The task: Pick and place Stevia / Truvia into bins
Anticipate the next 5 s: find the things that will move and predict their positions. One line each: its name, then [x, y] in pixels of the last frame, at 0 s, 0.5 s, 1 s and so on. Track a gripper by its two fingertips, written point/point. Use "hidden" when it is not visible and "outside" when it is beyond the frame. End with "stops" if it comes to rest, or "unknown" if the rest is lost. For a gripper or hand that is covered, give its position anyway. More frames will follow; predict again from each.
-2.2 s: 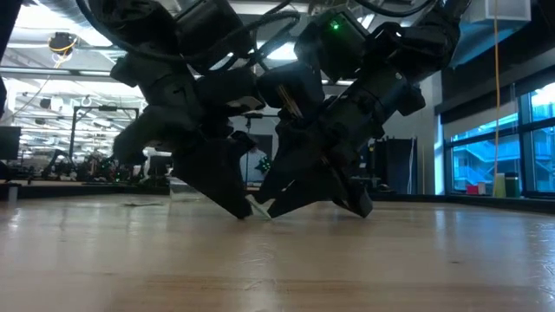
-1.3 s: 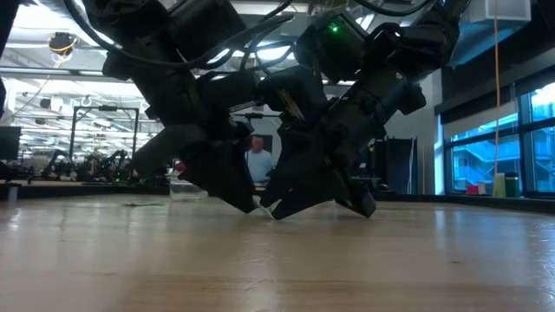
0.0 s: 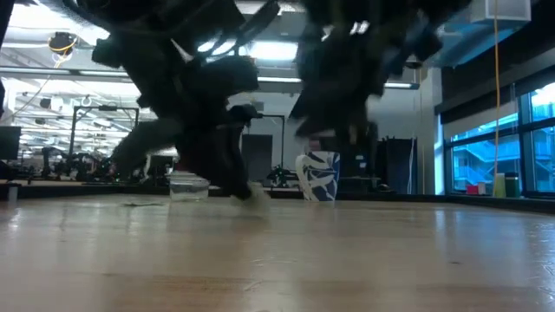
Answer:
pale green sweetener packet: [255, 199] [290, 49] [297, 33] [304, 16] [305, 10] [306, 5] hidden hidden hidden hidden hidden
robot's left gripper: [249, 188]/[249, 188] [278, 53]/[278, 53] [292, 12]/[292, 11] [296, 11]/[296, 11] outside [289, 29]/[284, 8] [259, 76]/[255, 60] [267, 80]/[265, 68] [261, 86]/[257, 75] [207, 142]/[200, 144] [160, 167]/[159, 168]
robot's right gripper: [285, 120]/[290, 135] outside/[311, 15] outside outside outside outside outside outside outside outside [482, 3]/[488, 24]

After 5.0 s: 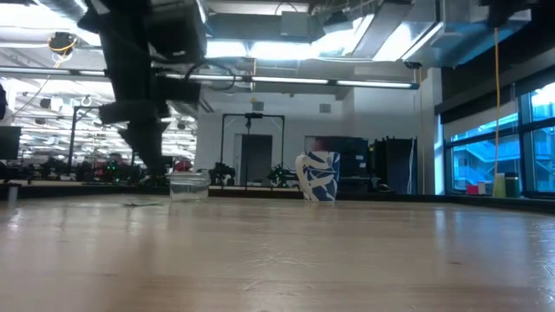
pale green sweetener packet: [143, 205] [143, 205] [149, 205] [174, 211] [196, 221] [197, 225] [199, 225] [199, 227] [200, 229] hidden hidden
robot's left gripper: [160, 167]/[159, 168] [153, 193]/[153, 193] [147, 203]/[147, 203] [170, 207]/[170, 206] [194, 238]/[193, 238] [193, 231]/[193, 231] [204, 219]/[204, 219] [218, 220]/[218, 220] [218, 227]/[218, 227] [202, 220]/[201, 219] [212, 121]/[206, 115]
robot's right gripper: [482, 3]/[488, 24] [437, 2]/[443, 24] outside/[440, 21] [398, 20]/[405, 36] [314, 146]/[314, 147] [272, 225]/[266, 215] [252, 226]/[247, 216] [243, 234]/[237, 224] [243, 235]/[241, 232] [247, 226]/[247, 226] [299, 166]/[299, 166]

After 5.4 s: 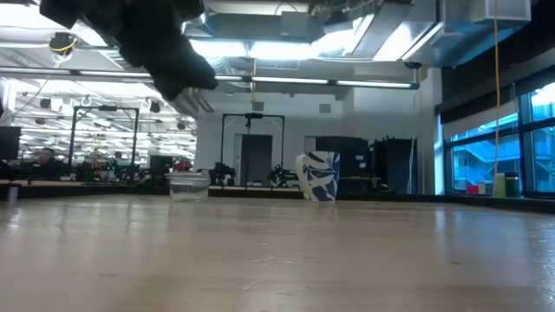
robot's left gripper: [214, 84]/[212, 77] [221, 79]/[221, 72] [221, 79]/[221, 72] [221, 80]/[221, 72] outside outside [184, 4]/outside [157, 9]/[156, 2] [157, 37]/[156, 32] [161, 71]/[161, 66] [160, 92]/[161, 89]
robot's right gripper: outside outside outside outside outside outside outside outside/[427, 3] [443, 14]/[434, 33] [432, 45]/[425, 61] [428, 55]/[424, 68]

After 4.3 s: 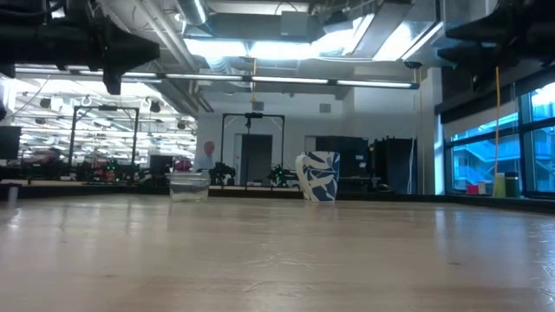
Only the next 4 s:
robot's left gripper: [159, 53]/[159, 48] [161, 88]/[162, 84] [161, 92]/[161, 89] stops
robot's right gripper: [436, 35]/[428, 52] [430, 48]/[425, 63] [423, 72]/[420, 84] [415, 93]/[413, 100] stops

